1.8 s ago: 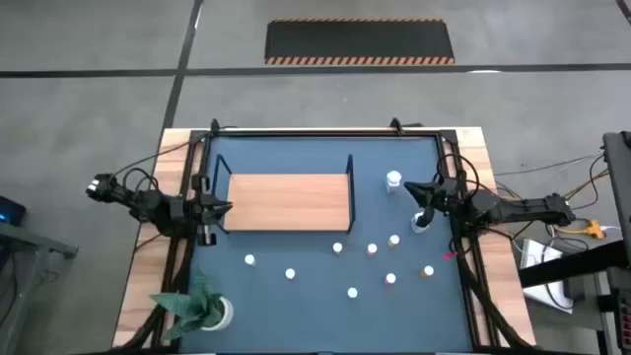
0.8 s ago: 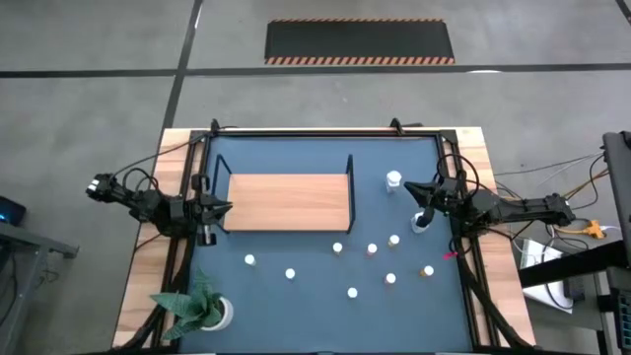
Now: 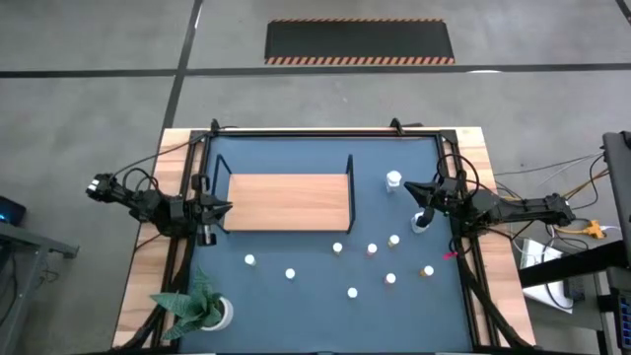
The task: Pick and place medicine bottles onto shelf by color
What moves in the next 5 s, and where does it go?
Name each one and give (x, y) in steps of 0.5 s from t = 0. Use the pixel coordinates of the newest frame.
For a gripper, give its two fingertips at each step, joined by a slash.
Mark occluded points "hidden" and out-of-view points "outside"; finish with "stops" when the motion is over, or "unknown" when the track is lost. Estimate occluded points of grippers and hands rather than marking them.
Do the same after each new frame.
robot's left gripper: (238, 208)/(238, 209) (238, 208)/(238, 209) (221, 215)/(221, 216) (211, 205)/(210, 207) (240, 184)/(240, 185) (287, 205)/(287, 206) (306, 233)/(306, 234) (297, 265)/(298, 271) (289, 261)/(292, 279) stops

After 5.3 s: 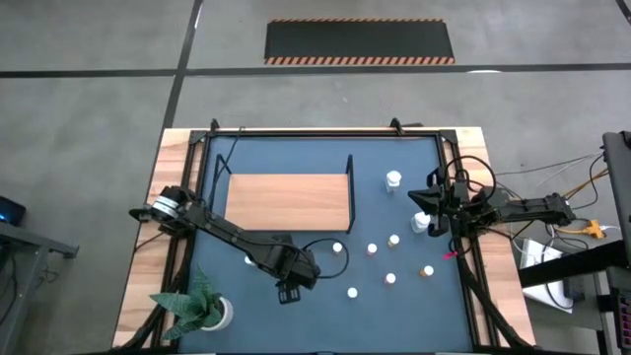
robot's left gripper: (289, 267)/(291, 278) (289, 271)/(290, 278) (292, 269)/(292, 276) (288, 219)/(291, 225) (281, 207)/(284, 212) (271, 214)/(274, 220) (270, 215)/(274, 221) (270, 215)/(273, 221) (267, 212)/(272, 224) (297, 205)/(299, 221) (316, 204)/(315, 222)
robot's right gripper: (400, 198)/(400, 198) (400, 198)/(400, 198) (400, 198)/(400, 198) (400, 198)/(400, 198) (399, 199)/(399, 199) (399, 200)/(399, 200) (398, 200)/(398, 200) (398, 200)/(398, 200) (398, 200)/(398, 200) (399, 194)/(399, 194) (404, 183)/(404, 183)

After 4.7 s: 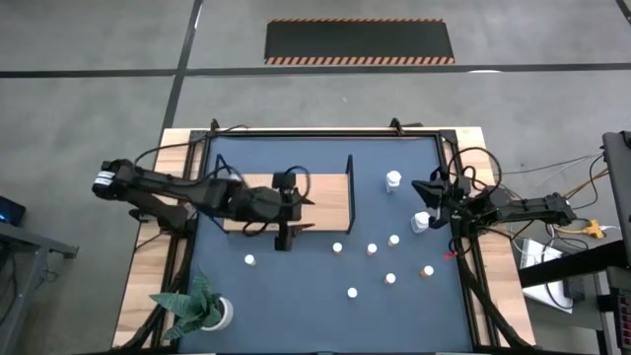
robot's left gripper: (314, 204)/(314, 222) (305, 190)/(307, 208) (286, 184)/(290, 202) stops
robot's right gripper: (403, 187)/(403, 187) (400, 178)/(400, 178) (380, 178)/(380, 178) (389, 215)/(389, 215) (394, 236)/(395, 233) (395, 247)/(395, 232) (393, 247)/(394, 232) (393, 247)/(394, 233) (393, 245)/(394, 235) (394, 244)/(395, 237) (394, 232)/(396, 224)

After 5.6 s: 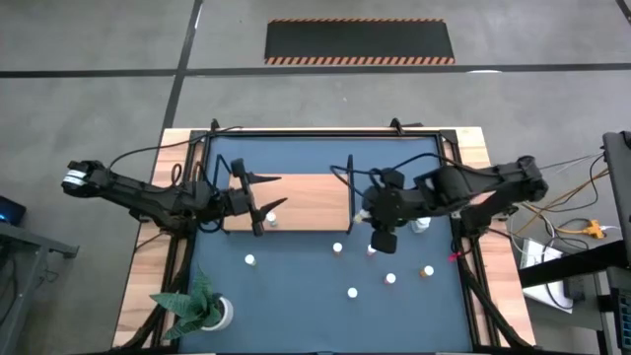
small white-capped bottle with yellow label: (360, 216) (328, 204) hidden hidden hidden hidden hidden (322, 219) stops
robot's left gripper: (282, 178)/(287, 196) (269, 175)/(275, 192) (262, 173)/(268, 191) stops
robot's right gripper: (363, 218)/(364, 209) (330, 209)/(330, 201) (315, 202)/(316, 195) (313, 209)/(313, 201) (321, 219)/(321, 212) (322, 220)/(322, 213) (323, 220)/(323, 209) (325, 205)/(327, 193) (372, 164)/(382, 155) (395, 168)/(411, 160) (387, 179)/(406, 171)

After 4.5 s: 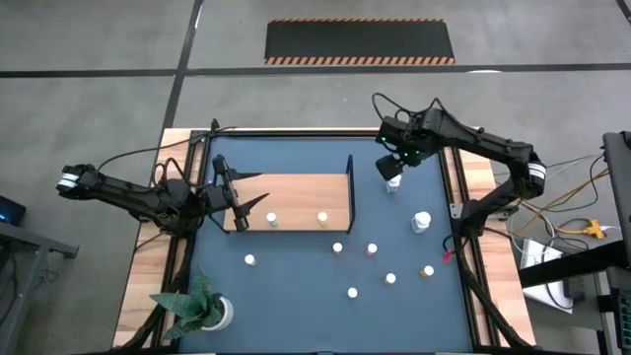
large white medicine bottle: (393, 181) (393, 181) (393, 181) (393, 181) (393, 177) (392, 172) (370, 170) (347, 169) (314, 185) (301, 201) (297, 208)
robot's right gripper: (395, 168)/(411, 160) (387, 179)/(406, 171) (384, 183)/(401, 176) (383, 181)/(397, 176) (386, 180)/(395, 177) (386, 169)/(395, 166) (381, 157)/(389, 151) (347, 172)/(353, 162) (316, 189)/(318, 178) (304, 204)/(304, 194) (299, 213)/(298, 202)

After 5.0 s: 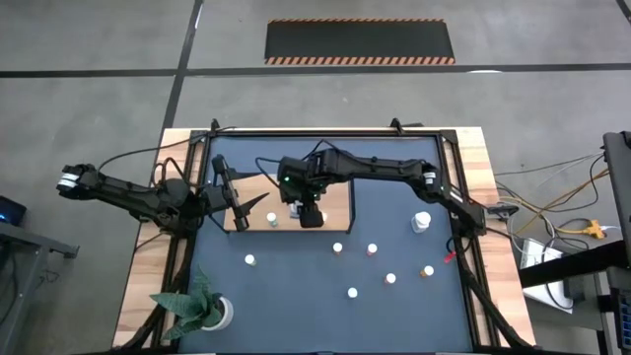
robot's right gripper: (299, 213)/(298, 202) (296, 219)/(295, 209) (297, 221)/(296, 211) (297, 222)/(296, 209) (297, 222)/(295, 205) (306, 206)/(305, 198) (306, 207)/(306, 207) (306, 209)/(306, 209) (305, 209)/(305, 209) (305, 212)/(305, 212) (309, 214)/(309, 214)

